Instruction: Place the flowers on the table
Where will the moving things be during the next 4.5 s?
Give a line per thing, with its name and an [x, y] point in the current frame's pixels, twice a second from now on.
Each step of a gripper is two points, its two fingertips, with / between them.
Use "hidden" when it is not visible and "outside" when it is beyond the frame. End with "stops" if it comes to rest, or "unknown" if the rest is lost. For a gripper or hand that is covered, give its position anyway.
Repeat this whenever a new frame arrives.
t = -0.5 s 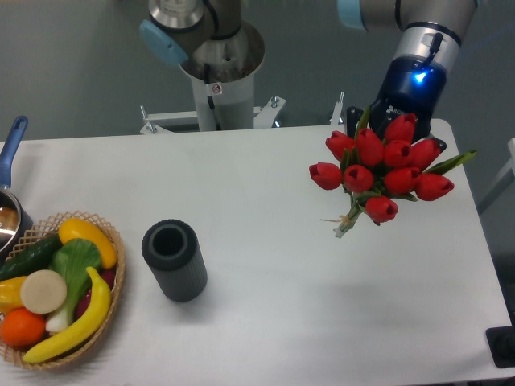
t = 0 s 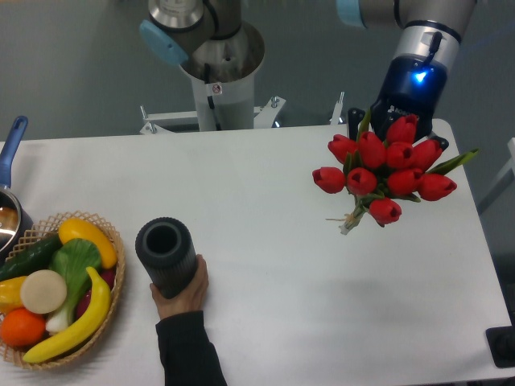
red tulip bouquet: [386, 175] [371, 194] [356, 213] [335, 238] [310, 262] [295, 279] [295, 286] stops
dark gray cylindrical vase: [167, 257] [167, 261] [166, 265] stops
gripper: [384, 199]/[356, 189] [391, 189]/[364, 183] [386, 192]/[360, 190] [358, 224]/[337, 222] [331, 250]/[313, 244] [314, 272]/[296, 265] [321, 280]/[282, 263] [353, 264]/[305, 253] [378, 223]/[324, 212] [385, 173]/[339, 155]

